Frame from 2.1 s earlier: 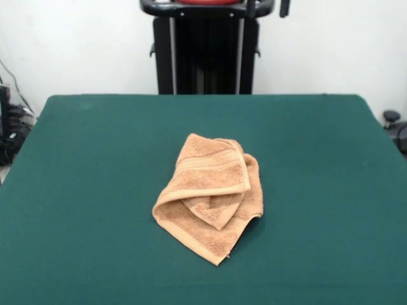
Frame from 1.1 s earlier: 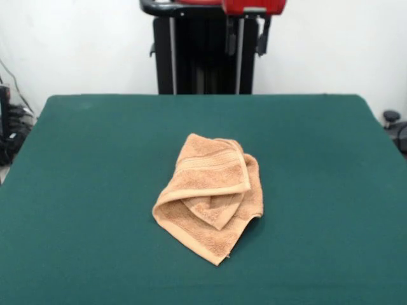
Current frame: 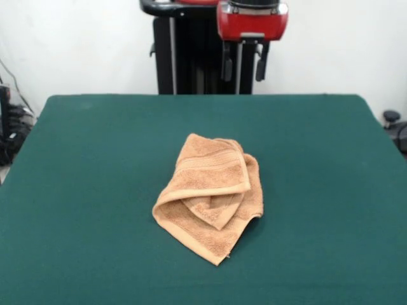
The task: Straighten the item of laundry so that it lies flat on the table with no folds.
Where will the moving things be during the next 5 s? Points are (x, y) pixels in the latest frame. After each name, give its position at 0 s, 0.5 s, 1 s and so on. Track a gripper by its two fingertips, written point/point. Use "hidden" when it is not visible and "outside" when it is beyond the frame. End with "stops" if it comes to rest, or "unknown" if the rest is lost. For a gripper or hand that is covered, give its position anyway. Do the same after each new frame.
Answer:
gripper: (259, 80)/(234, 80) (257, 89)/(232, 88) (255, 100)/(229, 100) (253, 114)/(228, 113) (255, 124)/(229, 124) (259, 133)/(232, 133) (264, 138)/(237, 138) (263, 143)/(236, 143) (261, 161)/(235, 161) (260, 167)/(235, 167) (260, 167)/(235, 168)

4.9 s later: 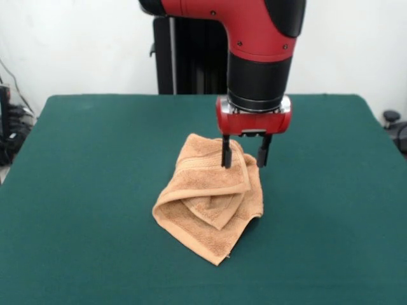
gripper: (260, 167)/(235, 168) (260, 170)/(235, 171) (259, 175)/(234, 176) (257, 184)/(232, 184) (257, 191)/(232, 191) (257, 194)/(231, 194) (257, 194)/(232, 194) (260, 193)/(234, 194) (260, 193)/(235, 194) (260, 192)/(235, 192) (256, 191)/(231, 192)

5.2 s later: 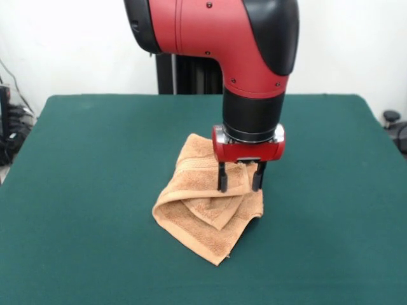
orange towel: (211, 196) (211, 196) (211, 196) (210, 196) (210, 196) (208, 195) (205, 194) (201, 193) (199, 193) (198, 193) (193, 191)
gripper: (255, 191)/(230, 192) (255, 190)/(230, 190) (245, 181)/(242, 181) (244, 177)/(244, 177) (244, 175)/(244, 175) (232, 166)/(232, 166) (206, 162)/(206, 162) (175, 161)/(175, 161) (163, 163)/(163, 163) (162, 168)/(162, 168) (126, 162)/(126, 162)

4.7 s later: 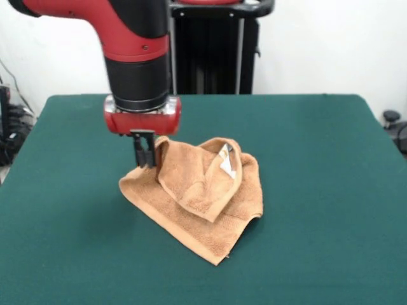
orange towel: (197, 193) (190, 190) stops
gripper: (150, 168)/(150, 168) (113, 154)/(113, 154) (107, 152)/(107, 152) (126, 146)/(102, 145) (131, 144)/(107, 143) (154, 149)/(130, 149) (177, 160)/(152, 161) (189, 161)/(165, 163) (201, 164)/(177, 167) (212, 174)/(189, 177) (224, 187)/(201, 190)

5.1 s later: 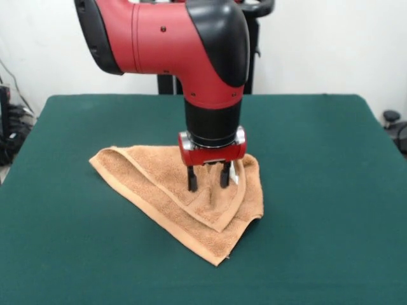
gripper: (224, 187)/(201, 190) (223, 188)/(200, 191) (227, 192)/(203, 195) (233, 195)/(209, 198) (237, 193)/(213, 196) (235, 193)/(210, 195) (236, 191)/(212, 190) (229, 190)/(205, 184) (217, 189)/(194, 181) (228, 187)/(205, 178) (243, 184)/(220, 175)

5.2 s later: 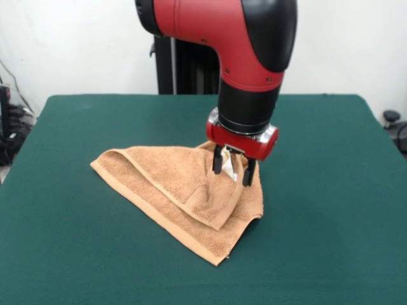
gripper: (245, 186)/(223, 176) (244, 186)/(223, 176) (242, 191)/(220, 181) (238, 197)/(217, 187) (242, 197)/(221, 187) (245, 196)/(224, 185) (247, 197)/(226, 186) (248, 200)/(226, 189) (244, 200)/(222, 190) (241, 203)/(220, 192) (240, 204)/(220, 193)

